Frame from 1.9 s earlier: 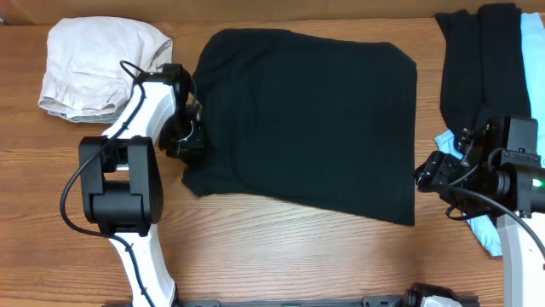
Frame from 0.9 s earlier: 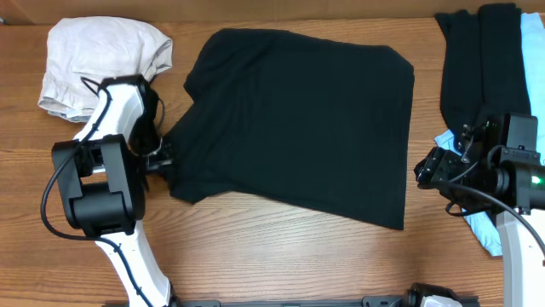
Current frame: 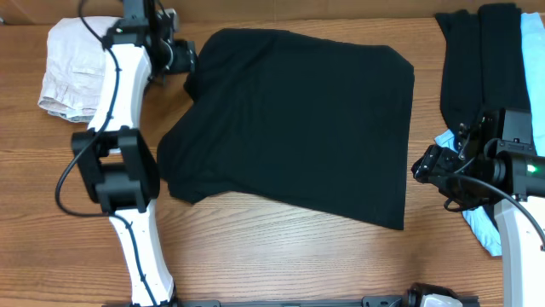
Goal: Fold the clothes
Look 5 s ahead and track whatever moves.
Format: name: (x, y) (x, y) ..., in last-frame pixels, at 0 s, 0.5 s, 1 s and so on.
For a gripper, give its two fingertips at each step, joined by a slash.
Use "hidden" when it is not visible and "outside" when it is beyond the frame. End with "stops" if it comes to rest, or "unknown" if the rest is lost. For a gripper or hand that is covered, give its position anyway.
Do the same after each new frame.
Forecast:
black t-shirt: (294, 125) (294, 125) (290, 123) (277, 118) stops
robot's left gripper: (170, 67)/(196, 63) (189, 82)/(204, 79) (190, 80)/(191, 80) (150, 51)/(181, 49) (149, 31)/(191, 27) outside/(188, 7) (130, 9)/(191, 14) (130, 9)/(191, 14) (129, 9)/(190, 14) (130, 10)/(190, 15) (125, 90)/(175, 75)

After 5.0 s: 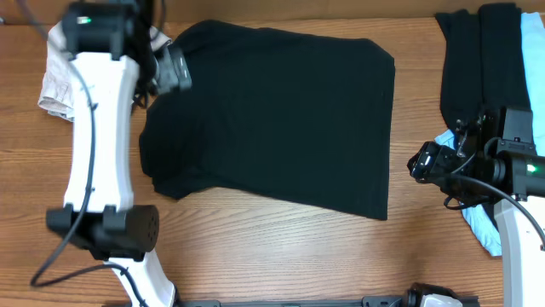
robot's left gripper: (125, 90)/(175, 75) (142, 161)/(183, 147) (158, 184)/(196, 172) (158, 184)/(196, 172) (181, 156)/(181, 156) (159, 168)/(164, 167) (150, 186)/(172, 175) (165, 188)/(175, 183) (166, 182)/(171, 179) (159, 185)/(162, 184) (174, 206)/(188, 201)

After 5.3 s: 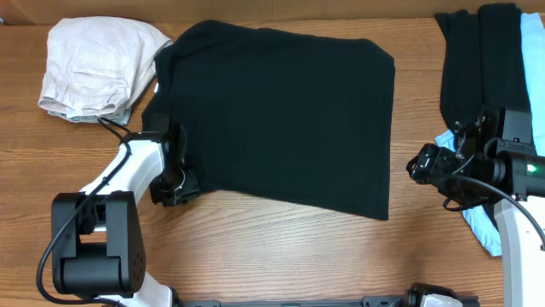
black t-shirt: (272, 117) (277, 107) (277, 106) (275, 113) (271, 123) (271, 123) (272, 125) (274, 127) (275, 130) (275, 128) (276, 126)
robot's left gripper: (180, 204)/(191, 200) (178, 145)/(178, 145) (176, 124)/(176, 124) (168, 173)/(168, 173) (155, 178)/(155, 178) (155, 176)/(155, 176) (155, 174)/(155, 174) (152, 186)/(153, 186) (155, 188)/(155, 188) (161, 145)/(161, 144) (167, 116)/(167, 116)
robot's right gripper: (408, 168)/(439, 184) (406, 168)/(438, 184) (405, 168)/(436, 185) (394, 183)/(421, 198) (361, 222)/(381, 234) (343, 238)/(363, 247) (349, 243)/(350, 243) (380, 229)/(380, 230) (393, 226)/(393, 226) (387, 188)/(387, 188) (386, 170)/(386, 170)

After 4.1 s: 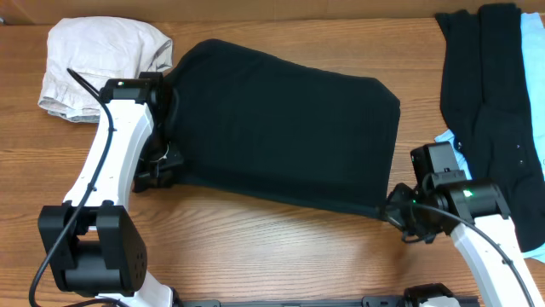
black t-shirt: (275, 130) (275, 128) (276, 125) (276, 123) (276, 123) (276, 123) (276, 123) (276, 123) (276, 123) (285, 126) (294, 131)
robot's left gripper: (156, 183)/(157, 183) (162, 138)/(162, 138) (171, 112)/(171, 112) (184, 124)/(184, 124) (154, 131)/(191, 118) (129, 125)/(173, 111) (172, 126)/(172, 126) (165, 147)/(166, 147) (162, 169)/(164, 168) (168, 178)/(168, 178) (168, 138)/(176, 137)
robot's right gripper: (390, 220)/(391, 220) (386, 182)/(386, 182) (387, 169)/(387, 169) (390, 161)/(390, 161) (373, 149)/(408, 166) (375, 145)/(416, 164) (382, 158)/(386, 160) (376, 178)/(376, 178) (374, 193)/(374, 193) (390, 197)/(390, 197) (400, 200)/(400, 200)

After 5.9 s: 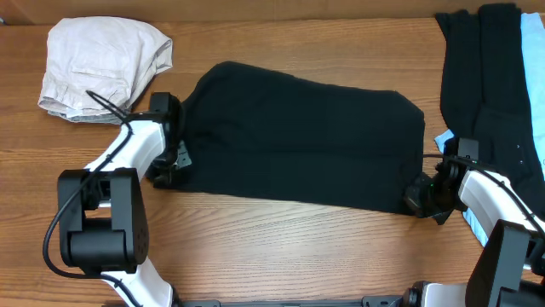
black t-shirt: (291, 142) (286, 154) (284, 157) (284, 158) (284, 158) (284, 158) (285, 159) stops
robot's left gripper: (167, 174)/(167, 174) (155, 199)/(155, 199) (131, 128)/(167, 116) (171, 56)/(212, 53) (186, 77)/(216, 77) (204, 86)/(205, 86) (198, 104)/(198, 104) (198, 143)/(201, 142) (186, 84)/(221, 86) (212, 100)/(236, 103) (231, 96)/(231, 96)
robot's right gripper: (410, 208)/(410, 208) (405, 223)/(405, 223) (417, 153)/(447, 175) (420, 143)/(451, 163) (419, 148)/(450, 167) (420, 149)/(449, 168) (419, 152)/(449, 170) (419, 152)/(449, 170) (420, 147)/(450, 166) stops

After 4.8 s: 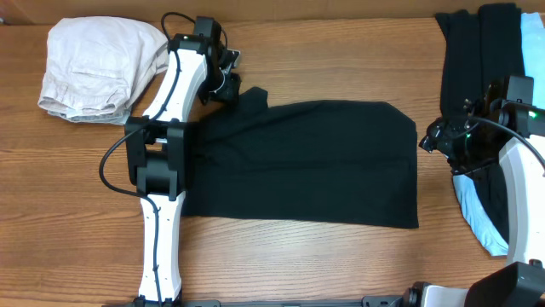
black t-shirt: (285, 163) (285, 163) (285, 163) (285, 163) (285, 163) (285, 163) (285, 160) (282, 151) (280, 144) stops
robot's left gripper: (223, 98)/(237, 100) (229, 89)/(229, 89) (238, 76)/(256, 80) (242, 83)/(257, 87) (244, 88)/(256, 92) (247, 92)/(250, 93) (245, 93)/(245, 93) (235, 47)/(235, 47) (233, 45)/(233, 45) (232, 50)/(232, 50) (230, 57)/(230, 57)
robot's right gripper: (420, 145)/(450, 163) (422, 139)/(451, 157) (422, 139)/(451, 157) (422, 139)/(451, 156) (422, 139)/(451, 157) (422, 139)/(451, 157) (421, 135)/(450, 153) (411, 92)/(441, 101) (400, 97)/(424, 104) (377, 99)/(396, 104) (388, 100)/(388, 100)

